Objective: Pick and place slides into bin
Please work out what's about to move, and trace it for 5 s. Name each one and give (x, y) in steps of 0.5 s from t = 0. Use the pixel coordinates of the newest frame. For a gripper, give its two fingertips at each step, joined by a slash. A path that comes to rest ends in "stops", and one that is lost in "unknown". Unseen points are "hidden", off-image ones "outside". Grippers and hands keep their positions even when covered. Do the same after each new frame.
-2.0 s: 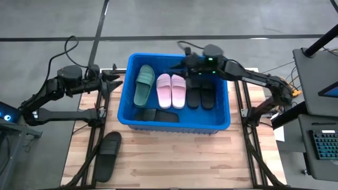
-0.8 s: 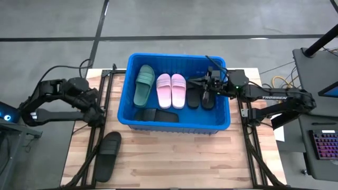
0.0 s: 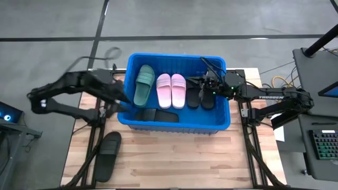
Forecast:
black slide sandal: (108, 157) (108, 157) (108, 157) (108, 157) (108, 157) (108, 157) (103, 161) (103, 159) (116, 140) (130, 127) (139, 122)
robot's left gripper: (132, 103)/(131, 110) (125, 122)/(123, 130) (106, 133)/(106, 142) (109, 146)/(109, 154) (110, 149)/(110, 157) (110, 146)/(110, 153) (108, 150)/(108, 151) (111, 151)/(111, 151) (120, 128)/(120, 128) (132, 114)/(132, 114) (147, 111)/(147, 112)
robot's right gripper: (186, 78)/(186, 78) (186, 78)/(186, 78) (186, 78)/(186, 78) (186, 79)/(186, 79) (186, 80)/(186, 80) (186, 80)/(186, 80) (186, 80)/(186, 80) (186, 80)/(186, 80) (184, 86)/(184, 85) (180, 89)/(179, 81) (170, 95)/(167, 87)

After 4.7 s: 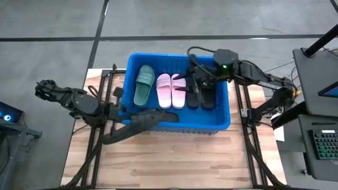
black slide sandal: (134, 126) (142, 120) (151, 113) (159, 110) (162, 107) (163, 105) (165, 98) (167, 91) (170, 87) (174, 84) (178, 81)
robot's left gripper: (138, 115)/(138, 115) (148, 109)/(148, 109) (153, 101)/(153, 101) (162, 99)/(162, 99) (166, 94)/(166, 94) (166, 90)/(166, 90) (165, 82)/(165, 85) (159, 76)/(161, 82) (148, 70)/(150, 76) (146, 70)/(148, 76) (131, 63)/(133, 69)
robot's right gripper: (176, 88)/(174, 80) (170, 99)/(166, 92) (172, 98)/(168, 91) (177, 96)/(172, 90) (177, 98)/(172, 92) (174, 94)/(173, 93) (174, 87)/(174, 87) (178, 81)/(178, 81) (182, 77)/(182, 77) (188, 69)/(188, 69) (193, 75)/(193, 75)

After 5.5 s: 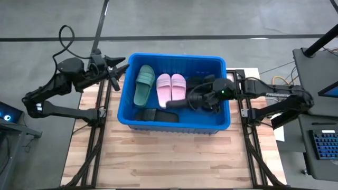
black slide sandal: (192, 103) (201, 109) (202, 111) (202, 113) (203, 114) (202, 114) (201, 114) (200, 114) stops
robot's left gripper: (126, 58)/(129, 64) (133, 60)/(137, 65) (136, 60)/(139, 66) (135, 60)/(139, 65) (135, 60)/(139, 65) (135, 60)/(139, 65) stops
robot's right gripper: (199, 94)/(199, 94) (204, 102)/(204, 102) (207, 105)/(207, 105) (212, 109)/(209, 105) (211, 111)/(208, 105) (211, 114)/(207, 107) (209, 111)/(208, 109) (202, 104)/(202, 104) (204, 106)/(203, 106) (214, 113)/(208, 108) (209, 107)/(205, 101)

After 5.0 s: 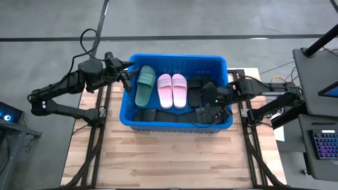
robot's right gripper: (209, 107)/(205, 101) (215, 111)/(215, 111) (207, 113)/(207, 113) (208, 115)/(208, 115) (205, 119)/(205, 119) (202, 112)/(202, 112) (201, 117)/(201, 117) (199, 118)/(199, 118) (187, 98)/(187, 98) (206, 80)/(206, 80) (215, 93)/(215, 93)

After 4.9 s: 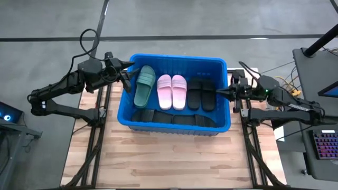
robot's left gripper: (136, 63)/(139, 68) (136, 63)/(139, 68) (136, 63)/(140, 68) (145, 70)/(146, 74) (145, 88)/(145, 88) (137, 97)/(137, 97) (128, 98)/(128, 98) (131, 101)/(131, 101) stops
robot's right gripper: (215, 90)/(215, 90) (224, 95)/(224, 95) (225, 95)/(225, 95) (222, 95)/(222, 95) (222, 95)/(222, 95) (219, 97)/(219, 97) (219, 95)/(219, 95) (219, 95)/(219, 95) (217, 99)/(217, 99) stops

